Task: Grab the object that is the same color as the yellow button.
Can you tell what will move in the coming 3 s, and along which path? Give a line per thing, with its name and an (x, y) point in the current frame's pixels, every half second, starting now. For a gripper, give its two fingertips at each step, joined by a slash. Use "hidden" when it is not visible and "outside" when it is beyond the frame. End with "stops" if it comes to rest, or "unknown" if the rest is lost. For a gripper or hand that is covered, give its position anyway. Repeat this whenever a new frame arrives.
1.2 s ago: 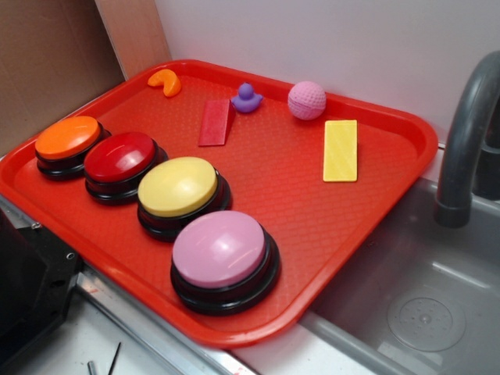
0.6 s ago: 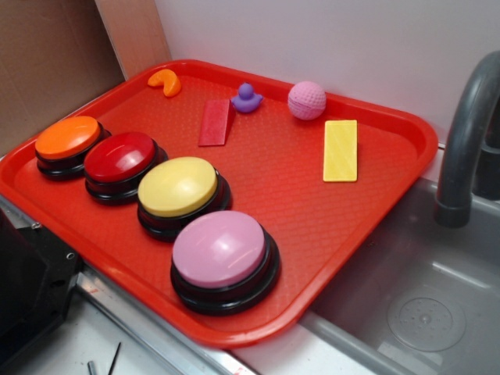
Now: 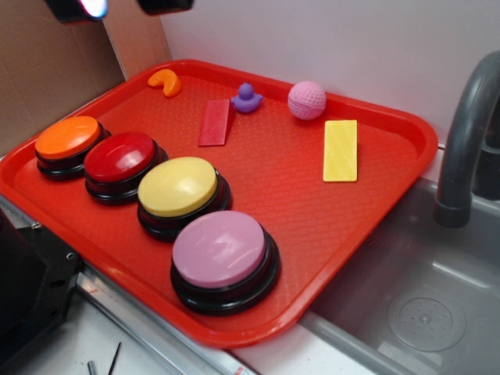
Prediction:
yellow wedge block: (341, 151) (341, 151) (341, 151) (341, 151) (347, 149) (358, 147) (351, 149)
robot's right gripper: (107, 22)/(175, 11) (217, 73)/(290, 51) (277, 119)/(348, 107) (307, 144)/(374, 138) (321, 153)/(384, 149) (336, 149)/(383, 145) (306, 127)/(354, 130)

